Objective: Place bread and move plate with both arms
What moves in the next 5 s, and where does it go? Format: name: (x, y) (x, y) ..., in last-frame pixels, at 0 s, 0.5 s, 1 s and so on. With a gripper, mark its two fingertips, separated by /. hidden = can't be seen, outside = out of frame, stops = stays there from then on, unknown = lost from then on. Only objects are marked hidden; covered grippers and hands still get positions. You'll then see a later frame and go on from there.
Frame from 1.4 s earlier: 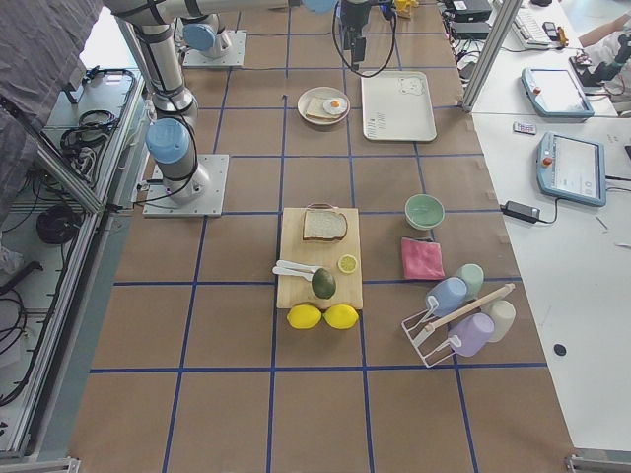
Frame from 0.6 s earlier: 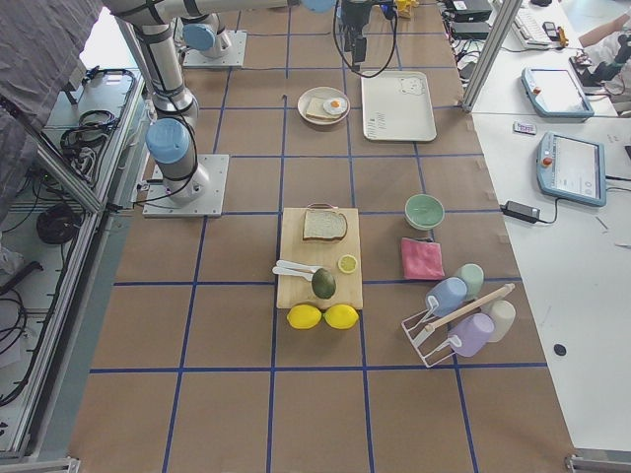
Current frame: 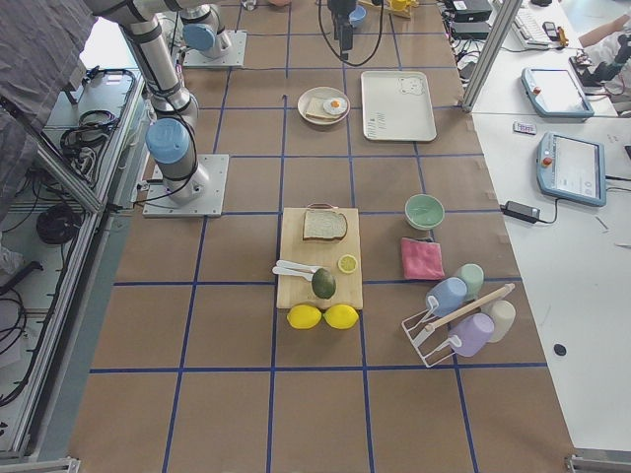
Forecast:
robot's right gripper: (339, 40)/(345, 59) (322, 39)/(324, 58) (323, 43)/(326, 60) (337, 35)/(341, 53) (346, 37)/(350, 56) (351, 54)/(354, 73) (351, 101)/(348, 121) (330, 171)/(325, 193) (326, 207)/(321, 229) (333, 213)/(331, 236) (334, 216)/(335, 242)

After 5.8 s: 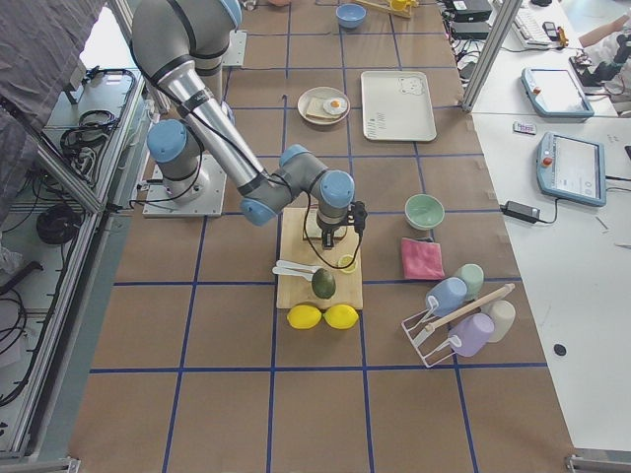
bread slice with brown crust: (324, 226) (324, 226) (325, 225) (327, 223) (334, 210) (348, 185) (347, 153) (343, 119) (338, 85) (334, 91) (330, 97)
robot's right gripper: (326, 226)/(326, 245) (326, 231)/(326, 240) (326, 234)/(326, 237) (327, 232)/(327, 235) (332, 223)/(332, 225) (346, 197)/(346, 199) (363, 125)/(363, 127) (350, 79)/(349, 81) (340, 88)/(340, 90) (335, 95)/(335, 97) (330, 101)/(331, 102)

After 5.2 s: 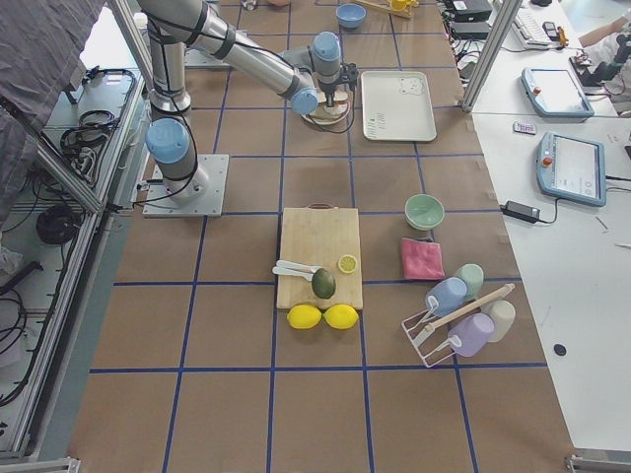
robot's left gripper: outside outside outside outside outside outside outside outside outside outside/(329, 1) (323, 26)/(330, 37)
robot's right gripper: (328, 103)/(328, 105) (327, 104)/(327, 107) (340, 82)/(340, 98) (358, 54)/(363, 73) (351, 40)/(357, 58) (343, 40)/(348, 58) stops

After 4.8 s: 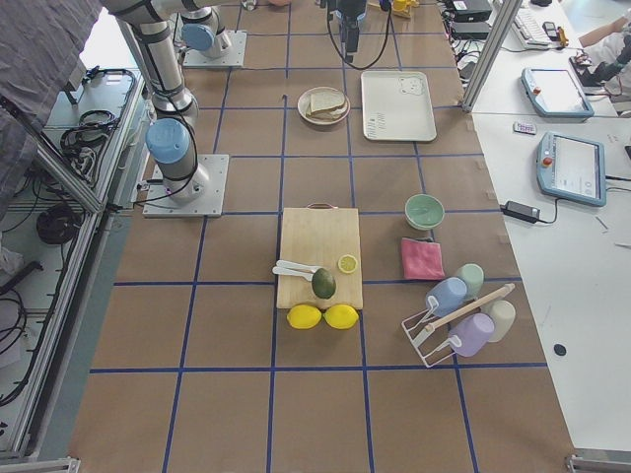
bread slice with brown crust: (326, 102) (326, 102) (326, 101) (327, 98) (327, 96) (340, 89) (354, 81) (368, 73) (378, 79) (388, 87) (391, 91)
round cream plate: (323, 105) (323, 105) (323, 105) (323, 103) (323, 102) (336, 95) (351, 87) (365, 79) (376, 85) (387, 94) (390, 98)
pale bread slice: (322, 108) (322, 108) (323, 108) (323, 106) (323, 104) (336, 97) (351, 90) (366, 82) (377, 88) (387, 96) (390, 100)
robot's left gripper: (324, 11)/(330, 22) (319, 53)/(326, 64) (317, 76)/(323, 86) (315, 86)/(320, 93) (319, 92)/(320, 93) (324, 87)/(325, 87) (331, 77)/(332, 77) (352, 68)/(353, 69) (376, 72)/(376, 73) (378, 83)/(379, 83) (377, 83)/(380, 85)

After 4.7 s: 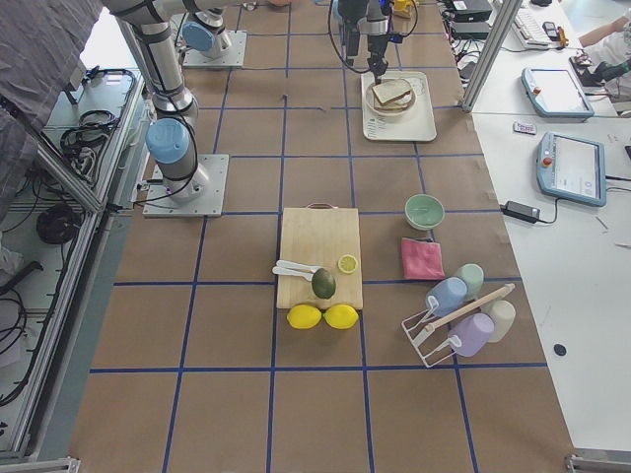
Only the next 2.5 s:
robot's left gripper: (378, 85)/(378, 86) (376, 78)/(382, 81) (358, 50)/(369, 55) (326, 15)/(336, 23) outside/(323, 4) outside

